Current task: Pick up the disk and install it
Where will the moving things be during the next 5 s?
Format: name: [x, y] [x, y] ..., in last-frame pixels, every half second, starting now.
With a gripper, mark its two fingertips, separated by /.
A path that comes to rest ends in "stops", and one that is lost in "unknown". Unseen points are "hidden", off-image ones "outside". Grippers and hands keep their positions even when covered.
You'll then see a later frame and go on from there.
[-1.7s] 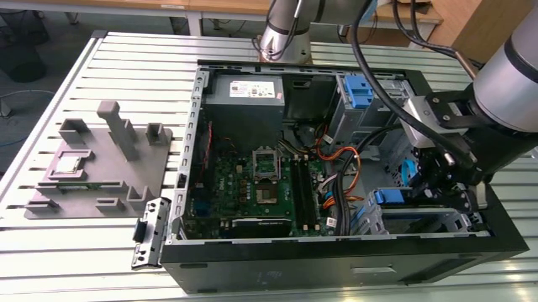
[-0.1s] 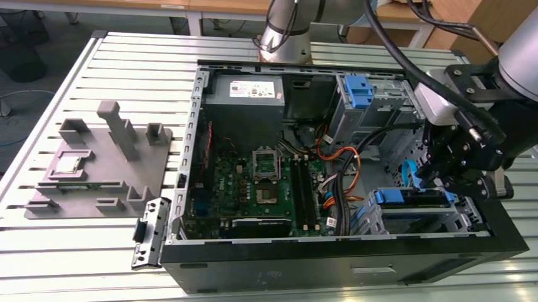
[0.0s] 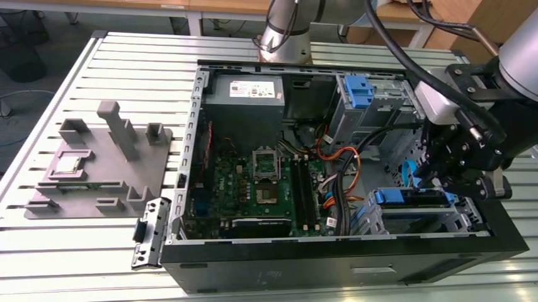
black robot gripper: [417, 183]/[421, 188] [416, 182]/[420, 187] [417, 182]/[421, 187] [419, 183]/[423, 188] [420, 183]/[424, 188] [421, 183]/[425, 188] [422, 183]/[426, 188] [425, 182]/[429, 187] [429, 182]/[433, 187] [436, 181]/[440, 186] [441, 182]/[445, 187]

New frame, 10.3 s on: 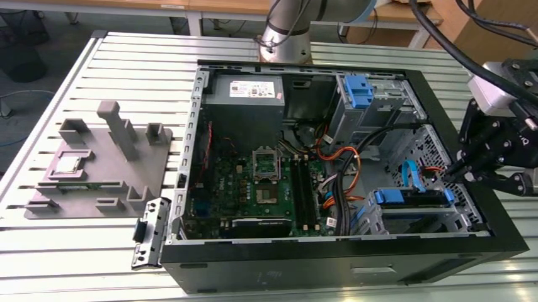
black robot gripper: [445, 175]/[449, 180] [442, 180]/[446, 185] [437, 184]/[442, 189] [435, 185]/[439, 190] [432, 187]/[436, 192] [430, 187]/[434, 192] stops

